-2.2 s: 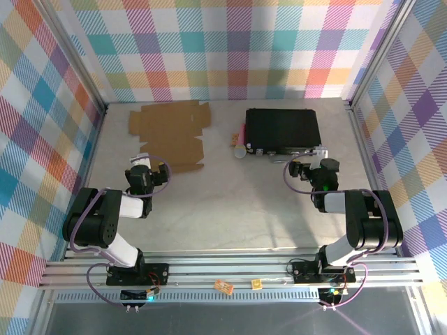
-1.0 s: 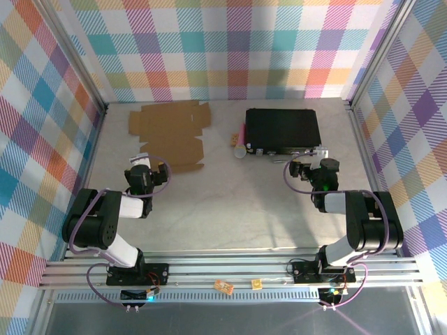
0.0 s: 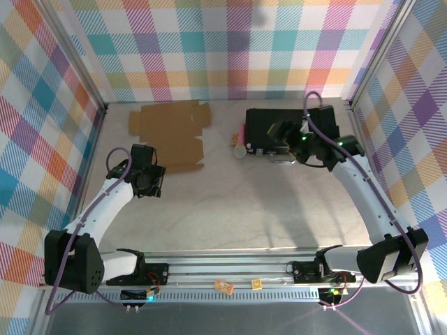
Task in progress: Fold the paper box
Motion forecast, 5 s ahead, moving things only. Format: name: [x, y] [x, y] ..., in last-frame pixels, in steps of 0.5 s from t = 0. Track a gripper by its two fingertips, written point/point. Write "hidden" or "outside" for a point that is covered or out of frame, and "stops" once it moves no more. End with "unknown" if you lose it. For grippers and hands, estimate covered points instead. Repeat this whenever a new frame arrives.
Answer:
brown cardboard box blank: [170, 135] [170, 135] [170, 134] [170, 133] [173, 147] [175, 160] [184, 165] [196, 163] [209, 162] stops
robot's left gripper: [159, 188]/[162, 175] [172, 176]/[172, 165] [173, 181]/[174, 168] [175, 170]/[175, 169] [170, 169]/[170, 169] [165, 195]/[165, 195] [163, 201]/[163, 200] [163, 204]/[165, 194] [177, 158]/[182, 138] [192, 137]/[194, 116] [189, 138]/[188, 119]
robot's right gripper: [273, 133]/[289, 148] [262, 144]/[276, 156] [262, 146]/[276, 158] [261, 147]/[275, 159] [255, 149]/[270, 162] [225, 152]/[237, 162] [210, 157]/[220, 166] [212, 156]/[212, 156] [232, 134]/[232, 134] [239, 144]/[239, 144] [238, 140]/[238, 140]

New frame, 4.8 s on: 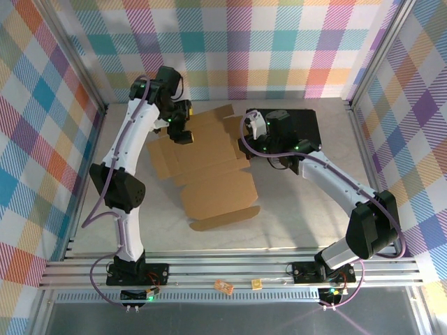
brown cardboard box blank: [209, 165] [212, 164] [211, 172] [210, 171] [208, 170] [208, 171] [210, 171] [218, 167] [222, 153] [222, 139] [222, 130]
robot's left gripper: [191, 139]/[190, 119] [189, 131]/[189, 123] [189, 132]/[189, 132] [193, 132]/[193, 132] [194, 126]/[194, 126] [197, 127]/[197, 127] [194, 129]/[194, 128] [159, 122]/[159, 106] [169, 118]/[172, 104] [164, 83]/[164, 71] [181, 97]/[182, 85]
robot's right gripper: [238, 141]/[239, 141] [238, 140]/[238, 140] [236, 141]/[245, 139] [234, 126]/[242, 138] [215, 126]/[219, 136] [211, 122]/[214, 129] [212, 125]/[212, 126] [225, 120]/[225, 120] [227, 117]/[227, 117] [239, 83]/[239, 83] [238, 85]/[238, 85]

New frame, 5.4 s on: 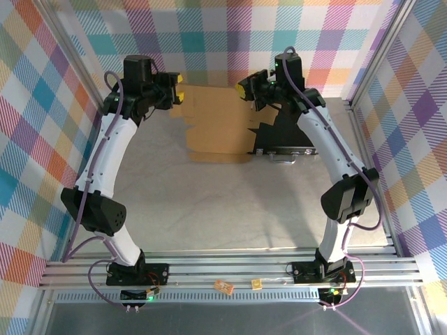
brown cardboard box blank: [221, 122] [219, 123] [219, 124] [219, 124] [218, 121] [218, 119] [221, 119] [224, 116] [229, 126] [241, 138] [254, 148]
robot's left gripper: [182, 92]/[181, 80] [187, 84]/[187, 83] [191, 84]/[191, 84] [194, 89]/[193, 86] [196, 91]/[194, 86] [207, 96]/[205, 88] [154, 114]/[156, 104] [175, 149]/[181, 147] [172, 129]/[178, 129] [166, 127]/[171, 126] [194, 145]/[198, 144]
robot's right gripper: [237, 88]/[237, 88] [237, 89]/[237, 89] [239, 89]/[239, 89] [240, 88]/[240, 88] [239, 87]/[239, 87] [241, 86]/[241, 86] [244, 91]/[244, 91] [246, 83]/[246, 83] [253, 100]/[253, 100] [262, 106]/[262, 106] [262, 104]/[262, 104]

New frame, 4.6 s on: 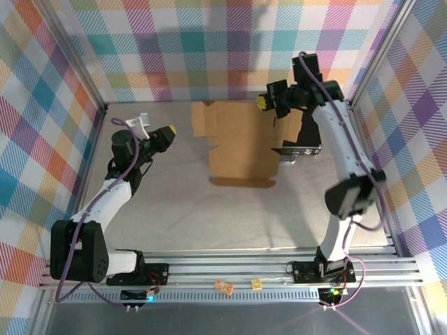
brown cardboard box blank: [244, 141] [257, 149] [257, 150] [258, 149] [258, 148] [258, 147] [259, 147] stops
robot's left gripper: [169, 129]/[174, 128] [199, 149]/[203, 148] [219, 156]/[222, 155] [225, 149]/[229, 148] [223, 152]/[229, 151] [218, 153]/[223, 151] [225, 149]/[229, 148] [227, 151]/[229, 150] [228, 153]/[231, 153] [232, 153]/[237, 153] [235, 149]/[242, 148]
robot's right gripper: [259, 103]/[259, 103] [262, 103]/[262, 103] [264, 104]/[264, 104] [265, 103]/[265, 103] [267, 101]/[267, 101] stops

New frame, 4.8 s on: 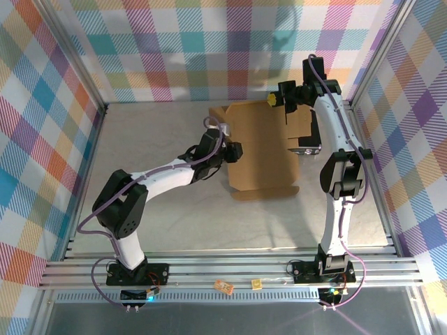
brown cardboard box blank: [262, 148] [262, 150] [263, 152] [259, 157] [247, 165] [235, 174] [241, 173] [240, 173] [238, 172] [233, 172] [222, 176]
robot's left gripper: [234, 149]/[241, 148] [237, 150]/[245, 150] [243, 154]/[251, 153] [222, 140]/[237, 137] [171, 144]/[183, 138] [169, 157]/[173, 155] [186, 161]/[190, 159] [171, 160]/[187, 153] [186, 165]/[199, 161] [193, 157]/[194, 157] [178, 156]/[180, 156]
robot's right gripper: [268, 101]/[268, 101] [269, 102]/[269, 102] [269, 106]/[269, 106] [262, 112]/[262, 112] [243, 121]/[243, 121] [240, 127]/[240, 127] [241, 126]/[241, 126] [241, 127]/[241, 127] [241, 126]/[241, 126] [239, 126]/[239, 126] [225, 131]/[225, 131]

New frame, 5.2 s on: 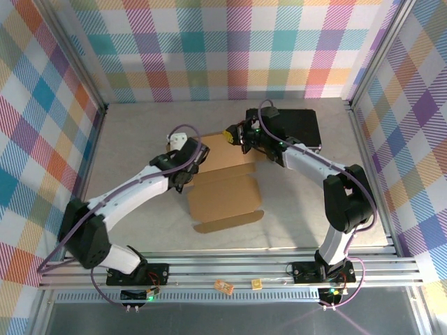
brown cardboard box blank: [219, 179] [202, 178] [197, 176] [205, 175] [211, 176] [217, 176] [214, 174] [212, 161] [214, 162] [217, 163] [220, 163]
robot's left gripper: [169, 161]/[188, 158] [121, 156]/[139, 142] [119, 164]/[132, 145] [131, 169]/[140, 155] [146, 186]/[153, 179] [153, 191]/[163, 185] [158, 147]/[174, 141] [178, 142]/[196, 152] [180, 141]/[184, 144] [186, 145]/[186, 145] [186, 145]/[186, 145]
robot's right gripper: [223, 133]/[223, 133] [201, 132]/[201, 132] [192, 134]/[192, 134] [196, 140]/[196, 140] [203, 146]/[203, 146] [205, 146]/[205, 146] [205, 143]/[205, 143] [204, 128]/[204, 128] [206, 130]/[206, 130] [204, 126]/[208, 135] [199, 125]/[202, 131]

